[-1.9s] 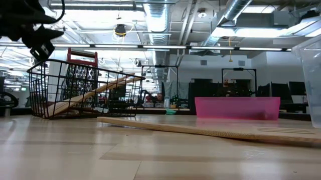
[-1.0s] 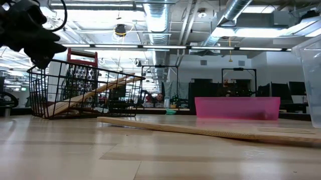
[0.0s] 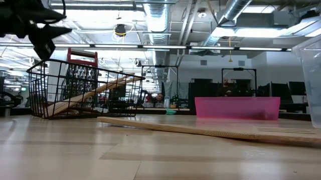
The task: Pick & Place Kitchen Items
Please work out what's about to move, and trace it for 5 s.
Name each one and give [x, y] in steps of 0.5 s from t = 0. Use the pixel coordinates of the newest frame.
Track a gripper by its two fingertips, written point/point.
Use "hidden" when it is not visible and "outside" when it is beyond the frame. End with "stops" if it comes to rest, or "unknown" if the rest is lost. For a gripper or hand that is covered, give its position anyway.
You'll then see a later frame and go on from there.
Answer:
wooden spoon: [211, 7] [226, 10] hidden hidden [297, 5] [299, 22] [298, 33] [299, 36] [309, 49] stops
robot's left gripper: [70, 30]/[66, 21] outside outside outside outside outside outside outside outside outside outside
robot's right gripper: outside outside [227, 3]/[231, 9] outside outside outside outside outside outside outside [210, 32]/[208, 39]

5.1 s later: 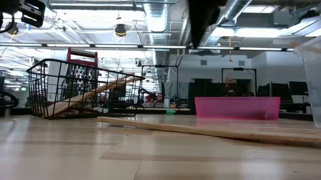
robot's right gripper: [196, 41]/[196, 47] [119, 71]/[134, 76] [113, 122]/[129, 120] [123, 128]/[129, 127] [117, 94]/[123, 95] outside outside outside outside outside outside

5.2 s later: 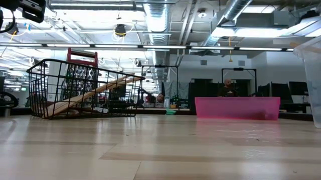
slotted wooden spatula: hidden hidden hidden hidden [299, 19] [301, 31] [304, 43] [309, 44] stops
robot's right gripper: outside outside outside outside [273, 15]/[277, 19] [290, 37]/[294, 39] [292, 41]/[297, 43] [290, 30]/[298, 34] outside outside outside

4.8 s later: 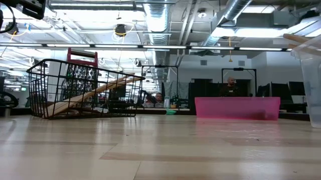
robot's right gripper: outside outside [220, 21]/[220, 21] outside [248, 33]/[248, 33] [246, 50]/[246, 51] stops

